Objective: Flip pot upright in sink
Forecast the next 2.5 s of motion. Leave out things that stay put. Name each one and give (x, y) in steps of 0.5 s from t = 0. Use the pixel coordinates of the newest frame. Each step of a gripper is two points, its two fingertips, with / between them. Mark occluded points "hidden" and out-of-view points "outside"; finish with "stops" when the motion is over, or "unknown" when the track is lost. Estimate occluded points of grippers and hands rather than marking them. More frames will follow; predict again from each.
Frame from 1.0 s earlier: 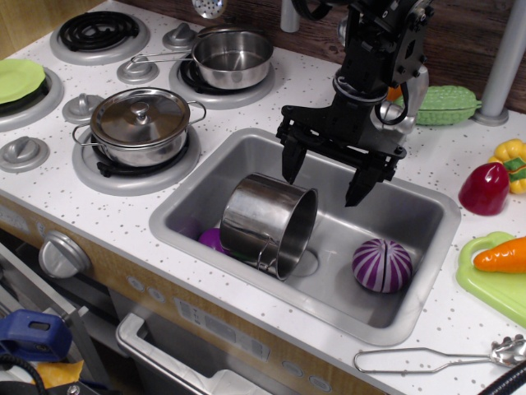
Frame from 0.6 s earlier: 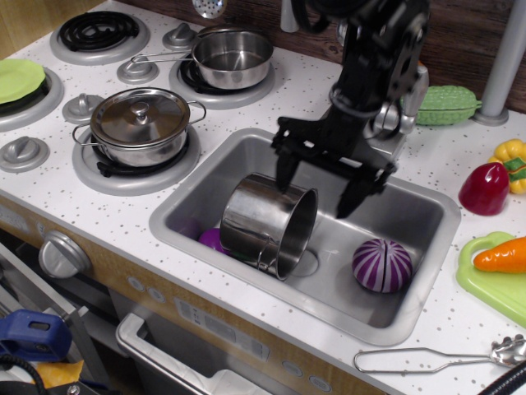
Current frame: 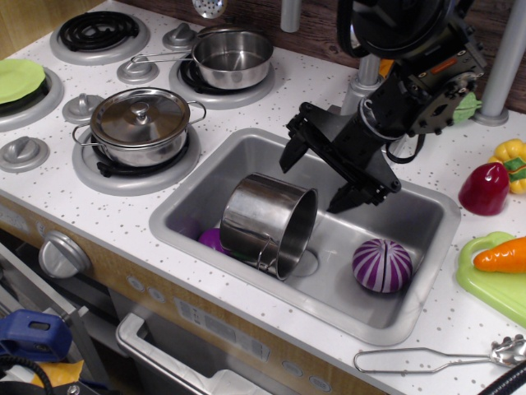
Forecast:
tall steel pot: (269, 225) (269, 224) (270, 221) (267, 213) (262, 200) (307, 236)
black robot gripper: (284, 172)/(330, 211) (272, 184)/(311, 219) (264, 198)/(293, 228) (248, 188)/(273, 202) (228, 174)/(252, 181) (256, 224)/(270, 228)

